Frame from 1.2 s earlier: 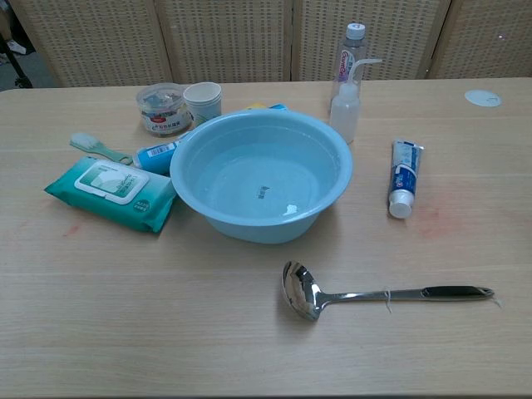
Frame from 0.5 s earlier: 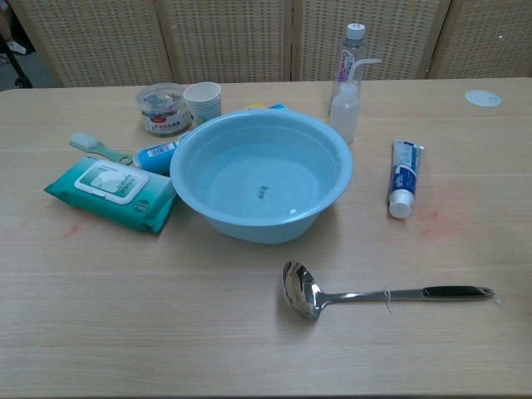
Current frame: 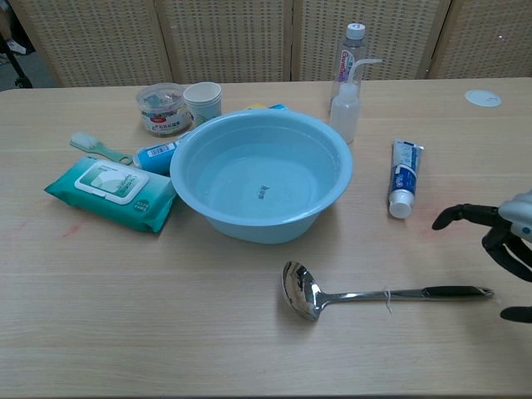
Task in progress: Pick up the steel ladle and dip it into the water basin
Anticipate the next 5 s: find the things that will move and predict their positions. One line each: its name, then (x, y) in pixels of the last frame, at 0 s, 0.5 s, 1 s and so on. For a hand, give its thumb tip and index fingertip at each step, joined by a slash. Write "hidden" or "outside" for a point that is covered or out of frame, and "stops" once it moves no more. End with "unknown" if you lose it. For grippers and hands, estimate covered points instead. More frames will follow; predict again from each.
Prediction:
steel ladle with black handle: (372, 294) (372, 294) (372, 294) (372, 294) (374, 297) (383, 287) (393, 274) (373, 203) (314, 129) (304, 110) (300, 134)
five-fingered robot hand: (501, 314)/(434, 228) (468, 322)/(420, 257) (444, 317)/(419, 277) (433, 307)/(416, 278) (433, 301)/(426, 288) (448, 283)/(441, 273) (465, 263)/(455, 251) (453, 192)/(444, 178) (392, 107)/(385, 95) (374, 90)/(366, 79) (364, 111)/(356, 98)

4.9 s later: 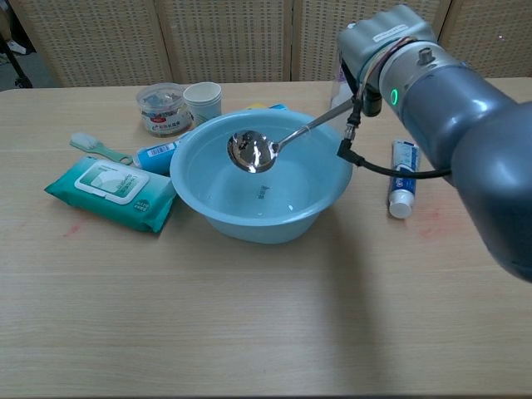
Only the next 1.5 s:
steel ladle with black handle: (301, 132) (297, 140) (299, 161) (300, 171)
five-fingered robot hand: (366, 110)/(358, 97) (356, 116)/(349, 101) (350, 131)/(343, 119) (352, 146)/(345, 136)

